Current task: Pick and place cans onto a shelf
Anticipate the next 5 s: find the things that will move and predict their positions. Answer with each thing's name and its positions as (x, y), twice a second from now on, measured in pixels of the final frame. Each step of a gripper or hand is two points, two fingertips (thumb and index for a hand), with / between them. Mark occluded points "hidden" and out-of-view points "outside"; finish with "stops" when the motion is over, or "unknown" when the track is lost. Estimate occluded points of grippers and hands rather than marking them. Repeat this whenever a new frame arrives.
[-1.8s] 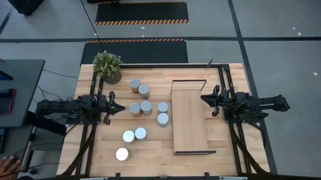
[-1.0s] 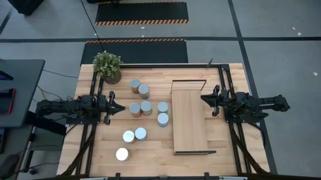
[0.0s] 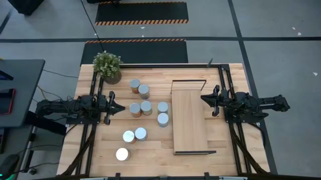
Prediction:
robot's left gripper: (125, 108)/(125, 109) (125, 108)/(125, 109) (121, 104)/(121, 105) (127, 109)/(126, 112) (131, 106)/(131, 112) (126, 103)/(128, 113) (126, 107)/(128, 116) (126, 104)/(127, 115) (124, 114)/(126, 125) (118, 123)/(122, 134) (112, 128)/(116, 140)

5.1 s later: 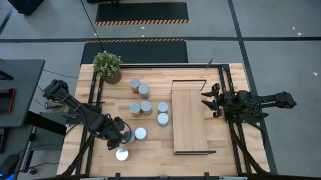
orange can with silver lid: (129, 137) hidden hidden hidden hidden hidden hidden (175, 102) (180, 104) (184, 106) (184, 106)
human hand on the right: outside outside outside outside outside outside outside outside outside (28, 4)/(28, 8) (45, 16)/(45, 20)
robot's left gripper: (112, 129)/(116, 140) (120, 130)/(123, 141) (122, 133)/(125, 144) (128, 135)/(131, 146) (130, 134)/(133, 145) (127, 127)/(130, 137) (146, 106)/(150, 117) (171, 95)/(172, 106) (181, 98)/(175, 108) (183, 101)/(175, 109) (184, 101)/(176, 109)
robot's right gripper: (201, 100)/(201, 94) (201, 101)/(201, 95) (201, 102)/(200, 96) (201, 102)/(200, 96) (201, 102)/(200, 96) (201, 102)/(200, 96) (199, 102)/(199, 95) (197, 100)/(198, 94) (191, 108)/(191, 97) (185, 111)/(186, 98) (181, 111)/(182, 100)

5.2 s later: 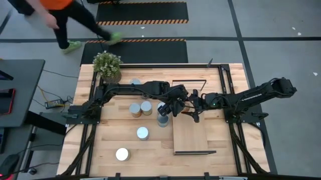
orange can with silver lid: (184, 107) (186, 106) (191, 105) (193, 103) (194, 100) (194, 100) (194, 97) (195, 94) stops
human hand on the right: (57, 24)/(57, 28) (116, 6)/(113, 10) outside outside outside outside outside outside outside outside outside
robot's left gripper: (184, 102)/(176, 110) (185, 99)/(178, 110) (179, 94)/(175, 107) (178, 92)/(175, 107) (165, 86)/(164, 103) (152, 94)/(153, 110) (147, 96)/(149, 111) stops
robot's right gripper: (181, 111)/(181, 100) (184, 111)/(185, 100) (190, 111)/(190, 100) (192, 110)/(193, 99) (193, 103)/(194, 93) (193, 106)/(194, 96) (193, 104)/(194, 94) (193, 99)/(196, 90) stops

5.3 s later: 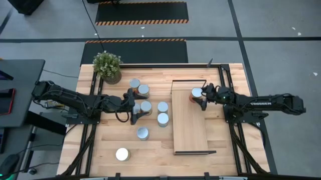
orange can with silver lid: (196, 94) (196, 95) (193, 100) (189, 103) (188, 104) hidden hidden (196, 97) (197, 97) (195, 95) (197, 94)
robot's right gripper: (192, 97)/(196, 89) (192, 99)/(198, 91) (189, 103)/(195, 95) (187, 107)/(191, 96) (185, 109)/(186, 96) (186, 112)/(183, 99) (190, 109)/(189, 98) (190, 105)/(193, 95) (192, 99)/(199, 91) (188, 96)/(195, 87) (190, 96)/(197, 87)

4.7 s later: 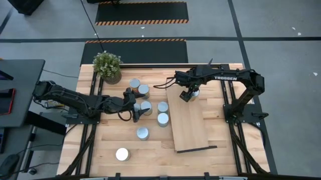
robot's left gripper: (146, 96)/(150, 108) (146, 98)/(150, 111) (146, 99)/(149, 112) (146, 99)/(149, 112) (145, 99)/(149, 112) (145, 99)/(149, 112) (145, 98)/(149, 111) (144, 101)/(148, 115) stops
robot's right gripper: (187, 95)/(194, 86) (192, 95)/(200, 87) (192, 100)/(199, 91) (191, 101)/(198, 93) (191, 98)/(199, 90) (189, 95)/(196, 86) (185, 93)/(192, 84) (189, 97)/(194, 86) (192, 101)/(195, 89) (191, 94)/(197, 83) (191, 97)/(196, 86)

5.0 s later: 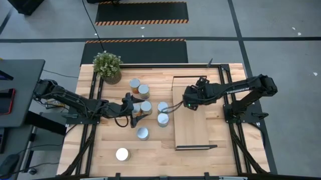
robot's right gripper: (191, 97)/(196, 86) (196, 98)/(199, 87) (196, 97)/(199, 86) (205, 98)/(208, 87) (204, 97)/(207, 86) (199, 98)/(203, 88) (200, 97)/(203, 87) (195, 95)/(199, 85) (187, 95)/(192, 85) (183, 89)/(187, 79) (189, 90)/(192, 80)

